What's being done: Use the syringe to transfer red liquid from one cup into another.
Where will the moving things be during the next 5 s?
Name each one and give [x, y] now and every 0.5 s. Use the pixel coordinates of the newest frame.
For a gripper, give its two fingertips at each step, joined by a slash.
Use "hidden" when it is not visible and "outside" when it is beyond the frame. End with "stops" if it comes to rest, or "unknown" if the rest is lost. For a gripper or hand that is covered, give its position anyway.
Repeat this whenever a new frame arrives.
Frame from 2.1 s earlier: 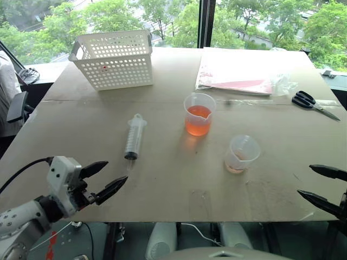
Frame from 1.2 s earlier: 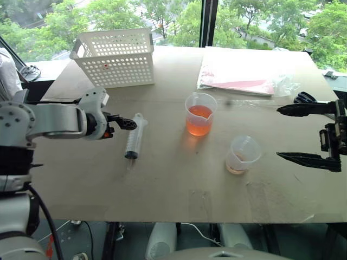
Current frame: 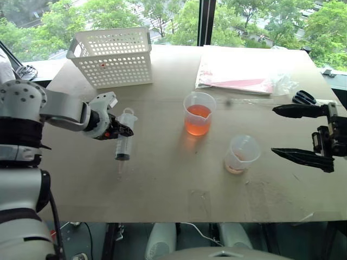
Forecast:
clear plastic syringe: [125, 138] [161, 53] [190, 66] [208, 93] [208, 92] [204, 91] [203, 89] [202, 87] [203, 88] [208, 83] [223, 83]
left gripper: [125, 130]/[133, 134] [162, 50]/[171, 50] [189, 64]/[199, 69] [207, 91]/[214, 100] [206, 89]/[214, 98] [203, 89]/[211, 97] [201, 87]/[210, 95] [201, 86]/[209, 94] [201, 88]/[209, 96] [207, 84]/[214, 93] [220, 85]/[228, 95]
right gripper: [272, 109]/[271, 148] [266, 80]/[252, 106] [254, 57]/[235, 79] [237, 46]/[217, 62] [220, 64]/[214, 69] [213, 63]/[210, 67] [211, 59]/[208, 63] [211, 55]/[208, 59] [211, 54]/[208, 59] [218, 38]/[211, 47] [247, 37]/[234, 49]

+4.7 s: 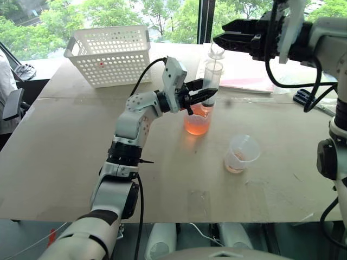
clear plastic syringe: [212, 79] [230, 86] [247, 94] [258, 110] [263, 122] [266, 122] [268, 121] [268, 121] [266, 120] [264, 119] [262, 119]
left gripper: [210, 80]/[218, 90] [227, 88]/[235, 98] [243, 95]/[253, 107] [253, 111]/[260, 125] [258, 122]/[264, 138] [261, 123]/[267, 138] [264, 119]/[271, 134] [264, 119]/[271, 134] [261, 118]/[269, 133] [259, 118]/[267, 132] [258, 118]/[266, 132]
right gripper: [222, 27]/[213, 38] [264, 43]/[249, 57] [306, 59]/[285, 75] [319, 76]/[294, 96] [302, 87]/[284, 101] [286, 93]/[281, 98] [297, 87]/[280, 100] [305, 86]/[286, 100] [295, 87]/[282, 97] [286, 87]/[278, 94] [276, 89]/[271, 95]

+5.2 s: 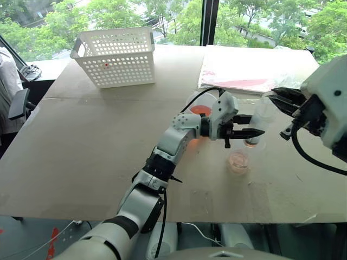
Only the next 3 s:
clear plastic syringe: [261, 120] [260, 124] [260, 125] [261, 109] [261, 70] [211, 31] [161, 89]
left gripper: [258, 119]/[265, 132] [258, 121]/[265, 134] [258, 122]/[265, 136] [259, 106]/[268, 119] [259, 69]/[273, 78] [207, 22]/[219, 23] [159, 83]/[169, 86]
right gripper: [271, 89]/[267, 96] [266, 96]/[263, 102] [267, 97]/[263, 103] [283, 88]/[274, 98] [318, 68]/[298, 89] [309, 85]/[289, 108] [295, 131]/[281, 161]

